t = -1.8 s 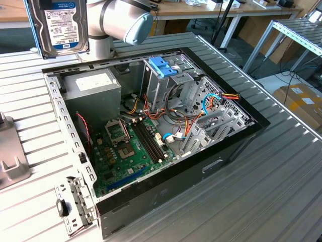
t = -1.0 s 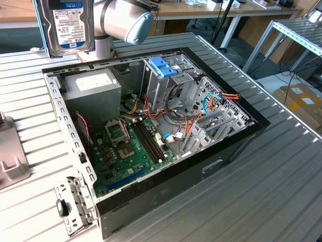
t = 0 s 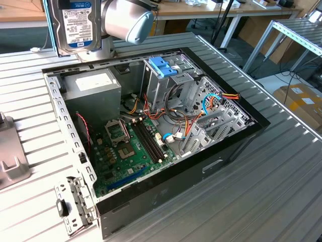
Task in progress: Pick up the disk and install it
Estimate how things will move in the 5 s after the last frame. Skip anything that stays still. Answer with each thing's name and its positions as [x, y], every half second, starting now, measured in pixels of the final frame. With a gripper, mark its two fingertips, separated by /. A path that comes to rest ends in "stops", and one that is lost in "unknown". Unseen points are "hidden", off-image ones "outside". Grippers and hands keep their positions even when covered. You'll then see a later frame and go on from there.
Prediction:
hard disk in blue caddy: [74, 21] [78, 21] [81, 21] [84, 21] [88, 21] [91, 21] [95, 20] [99, 20] [103, 20] [109, 20] [113, 20]
gripper: [60, 3]/[65, 10] [64, 3]/[69, 10] [68, 3]/[73, 10] [71, 3]/[77, 9] [74, 3]/[80, 9] [78, 3]/[84, 9] [83, 3]/[88, 9] [88, 2]/[94, 9] [93, 2]/[98, 8] [98, 2]/[103, 8] [102, 2]/[108, 8]

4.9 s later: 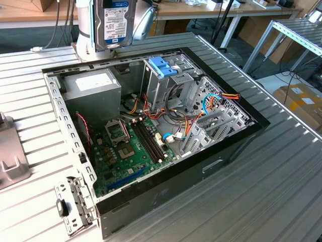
hard disk in blue caddy: [113, 20] [116, 20] [118, 20] [120, 21] [122, 22] [124, 23] [125, 23] [127, 24] [128, 25] stops
gripper: [101, 2]/[107, 8] [105, 2]/[111, 8] [108, 2]/[113, 8] [110, 4]/[116, 10] [111, 5]/[117, 11] [113, 5]/[119, 11] [114, 6]/[120, 12] [115, 7]/[122, 13] [117, 7]/[123, 14] [119, 8]/[125, 14] [120, 9]/[126, 15]

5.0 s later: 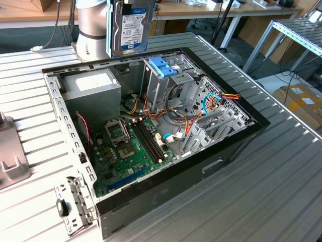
hard disk in blue caddy: [130, 25] [132, 26] [134, 26] [136, 27] [137, 27] [139, 27] [140, 27] [142, 27] [144, 28] [146, 28] [148, 28]
gripper: [120, 9]/[126, 15] [122, 9]/[128, 15] [124, 9]/[130, 16] [126, 10]/[132, 16] [127, 10]/[133, 16] [129, 10]/[135, 17] [130, 10]/[137, 17] [132, 11]/[138, 17] [134, 11]/[141, 17] [136, 12]/[143, 18] [138, 12]/[144, 18]

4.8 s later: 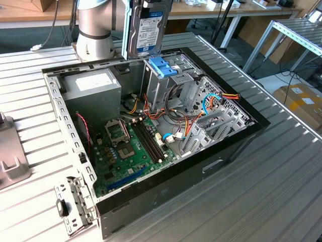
hard disk in blue caddy: [147, 28] [150, 29] [154, 31] [157, 33] [158, 34] [159, 35] [161, 36] [162, 37] [163, 38] [164, 39] [165, 40]
gripper: [137, 12]/[144, 18] [139, 12]/[145, 18] [140, 12]/[147, 18] [147, 18]/[154, 25] [149, 19]/[156, 26] [150, 21]/[157, 27] [151, 22]/[158, 28] [152, 23]/[160, 30] [153, 24]/[161, 31] [154, 25]/[162, 32] [156, 26]/[163, 33]

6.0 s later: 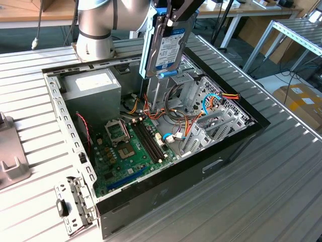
hard disk in blue caddy: [168, 43] [169, 44] [171, 46] [172, 47] [173, 48] [175, 50] [176, 51] [178, 53] [180, 55] [182, 57] [183, 58]
gripper: [159, 29]/[166, 36] [160, 30]/[168, 37] [161, 31]/[169, 39] [163, 33]/[170, 40] [164, 34]/[172, 41] [166, 36]/[174, 44] [168, 37]/[176, 45] [170, 40]/[178, 48] [172, 42]/[180, 50] [173, 43]/[182, 51] [175, 45]/[184, 53]

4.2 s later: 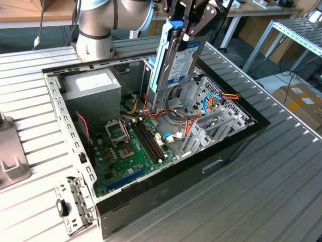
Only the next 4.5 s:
hard disk in blue caddy: [181, 55] [182, 57] [184, 59] [185, 60] [187, 63] [190, 65] [193, 67] [195, 69] [197, 72] [199, 74]
gripper: [172, 42]/[181, 50] [174, 44]/[183, 52] [176, 45]/[185, 54] [178, 47]/[186, 56] [180, 49]/[189, 58] [183, 52]/[192, 61] [185, 54]/[194, 63] [187, 56]/[197, 65] [189, 58]/[199, 68] [192, 61]/[202, 70]

